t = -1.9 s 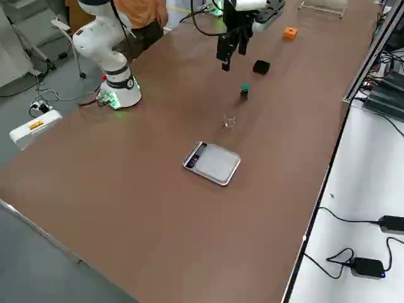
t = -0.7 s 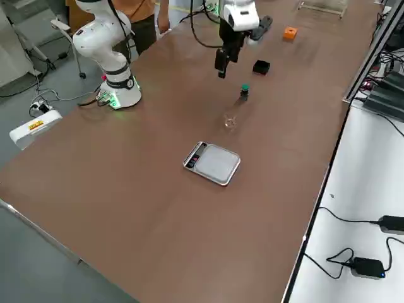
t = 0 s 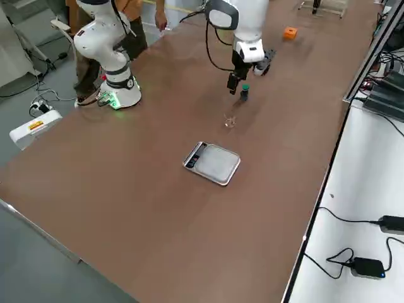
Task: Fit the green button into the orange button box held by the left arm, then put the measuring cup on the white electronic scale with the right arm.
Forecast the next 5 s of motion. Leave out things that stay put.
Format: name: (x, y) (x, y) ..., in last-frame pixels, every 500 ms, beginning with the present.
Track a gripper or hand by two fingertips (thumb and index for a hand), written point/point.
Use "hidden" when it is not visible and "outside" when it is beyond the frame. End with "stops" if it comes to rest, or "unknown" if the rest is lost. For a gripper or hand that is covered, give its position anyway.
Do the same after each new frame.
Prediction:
green push button: (244, 92) (244, 92) (244, 92) (244, 92) (244, 92) (244, 92) (244, 92) (244, 92) (245, 90) (245, 87) (252, 72)
orange button box: (290, 33) (290, 34) (289, 34) (289, 34) (289, 34) (289, 34) (290, 34) (291, 33) (300, 24) (309, 15) (314, 8)
left gripper: (232, 94)/(243, 80) (236, 92)/(245, 80) (240, 90)/(247, 80) (244, 88)/(248, 81) (243, 91)/(247, 85) (243, 94)/(247, 88) (243, 96)/(246, 90) (243, 97)/(246, 92) (244, 93)/(246, 89) (244, 90)/(247, 86) (251, 74)/(253, 70)
right gripper: (314, 14)/(316, 10) (306, 21)/(309, 16) (298, 27)/(301, 23) (291, 33)/(295, 28) (290, 34)/(293, 28) (289, 34)/(292, 29) (288, 36)/(292, 29) (287, 38)/(293, 30) (296, 29)/(302, 21) (305, 20)/(310, 12) (311, 14)/(316, 6)

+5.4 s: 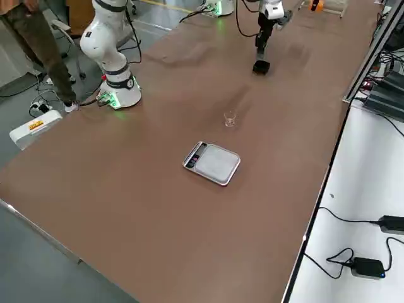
green push button: (260, 54) (264, 56) (264, 59) (263, 61) stops
orange button box: (316, 4) (317, 4) (317, 4) (317, 5) (317, 5) (317, 5) (317, 5) (316, 4) (314, 6) (305, 15) (296, 24)
left gripper: (259, 54)/(262, 51) (263, 57)/(266, 53) (263, 60)/(265, 56) (262, 62)/(264, 58) (262, 63)/(264, 59) (262, 63)/(264, 59) (263, 61)/(267, 56) (265, 55)/(273, 49) (264, 48)/(276, 41) (251, 35)/(264, 26) (237, 21)/(251, 11)
right gripper: (313, 10)/(318, 2) (314, 10)/(319, 1) (314, 10)/(319, 2) (314, 10)/(319, 2) (314, 11)/(319, 3) (314, 11)/(319, 3) (314, 11)/(319, 3) (313, 10)/(318, 2) (310, 11)/(316, 3) (300, 21)/(306, 12) (290, 30)/(297, 21)
hand on the left: (37, 9)/(33, 13) (40, 26)/(35, 32) (53, 42)/(50, 49) (69, 59)/(67, 66) outside outside outside outside outside outside (87, 30)/(83, 37)

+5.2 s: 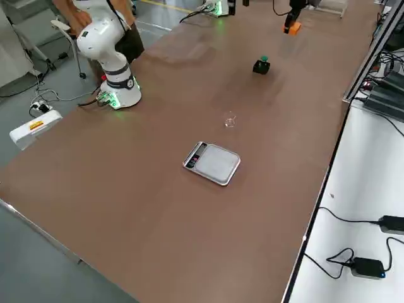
orange button box: (292, 28) (283, 36) (275, 44) (273, 46) (270, 49) (268, 52) (267, 55) (266, 57) stops
left gripper: (232, 15)/(246, 6) (223, 24)/(238, 12) (217, 36)/(233, 22) (224, 59)/(239, 45) (230, 81)/(244, 68) (234, 98)/(246, 86) (233, 108)/(244, 98) (232, 114)/(241, 106) (231, 116)/(239, 108) (230, 117)/(237, 111) (231, 117)/(236, 113)
right gripper: (286, 33)/(294, 25) (277, 42)/(284, 33) (270, 49)/(277, 40) (267, 52)/(274, 43) (264, 55)/(272, 46) (262, 57)/(270, 48) (261, 59)/(268, 51) (261, 61)/(268, 53) stops
hand on the left: (87, 30)/(83, 37) (77, 47)/(75, 54) (75, 58)/(74, 65) (101, 44)/(100, 51) (127, 29)/(126, 37) (143, 21)/(142, 28) outside outside outside outside outside

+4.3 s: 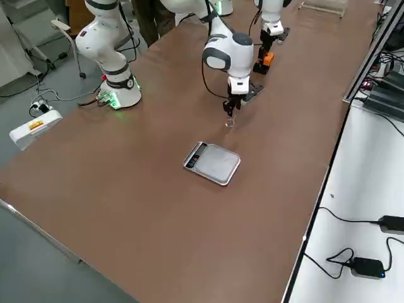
clear measuring cup: (230, 120) (230, 120) (230, 120) (230, 120) (230, 120) (232, 117) (234, 113) (230, 126) (225, 143) (219, 160) (219, 160)
left gripper: (230, 117)/(237, 110) (230, 117)/(236, 112) (231, 117)/(235, 114) (232, 117)/(235, 115) (233, 117)/(234, 115) (235, 114)/(236, 112) (237, 111)/(238, 109) (232, 122)/(234, 120) (226, 138)/(227, 136) (219, 154)/(221, 151) (219, 154)/(221, 152)

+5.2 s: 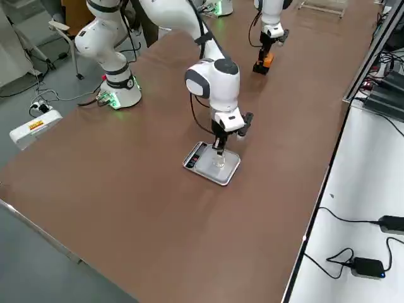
left gripper: (220, 155)/(221, 152) (220, 155)/(222, 152) (220, 155)/(222, 151) (220, 155)/(223, 151) (228, 124)/(234, 116) (235, 92)/(244, 81) (242, 61)/(255, 46) (240, 61)/(253, 45) (237, 60)/(251, 43) (236, 58)/(250, 42) (234, 56)/(249, 40)

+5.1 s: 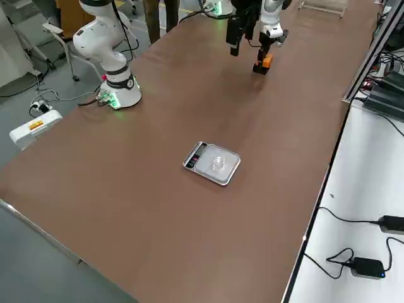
right gripper: (259, 66)/(267, 57) (259, 66)/(267, 57) (259, 66)/(267, 57) (259, 66)/(267, 57) (259, 66)/(267, 57) (260, 65)/(267, 57) (261, 65)/(267, 56) (262, 64)/(267, 56) (263, 63)/(267, 55) (264, 61)/(268, 54) (265, 59)/(269, 53)

